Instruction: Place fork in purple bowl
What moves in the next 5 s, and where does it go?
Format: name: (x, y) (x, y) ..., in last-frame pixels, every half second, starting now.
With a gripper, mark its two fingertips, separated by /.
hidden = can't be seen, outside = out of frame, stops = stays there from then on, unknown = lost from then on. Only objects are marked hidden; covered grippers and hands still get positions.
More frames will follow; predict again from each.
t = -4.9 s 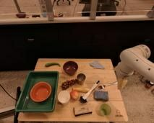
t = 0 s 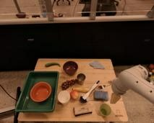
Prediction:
robot's right gripper: (112, 103)/(109, 84) (110, 106)/(107, 87) (108, 107)/(105, 88) (111, 100)/(107, 82) (112, 95)/(107, 79) (113, 93)/(107, 78) (114, 93)/(109, 79) (111, 93)/(105, 79) (112, 93)/(106, 79) stops

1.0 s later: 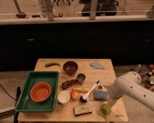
robot's right gripper: (108, 107)/(105, 88) (111, 100)/(107, 82) (112, 95)/(107, 79) (113, 93)/(107, 78) (114, 93)/(109, 79) (111, 93)/(105, 79) (112, 93)/(106, 79) (112, 93)/(106, 80) (112, 94)/(106, 80) (111, 93)/(106, 81) (111, 92)/(107, 83)

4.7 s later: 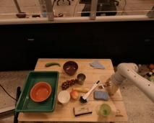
metal fork: (108, 85) (106, 83) (104, 80) (102, 78) (100, 76) (99, 74) (97, 72) (95, 70) (93, 68) (91, 66) (90, 64)
robot's right gripper: (111, 92)/(107, 82) (110, 90)/(108, 84) (109, 87)/(109, 86) (109, 83)/(109, 82) (106, 79)/(106, 78) (105, 77)/(105, 76) (101, 73)/(101, 72) (99, 71)/(99, 70) (95, 68)/(95, 67) (92, 66)/(92, 65) (90, 65)/(90, 64)

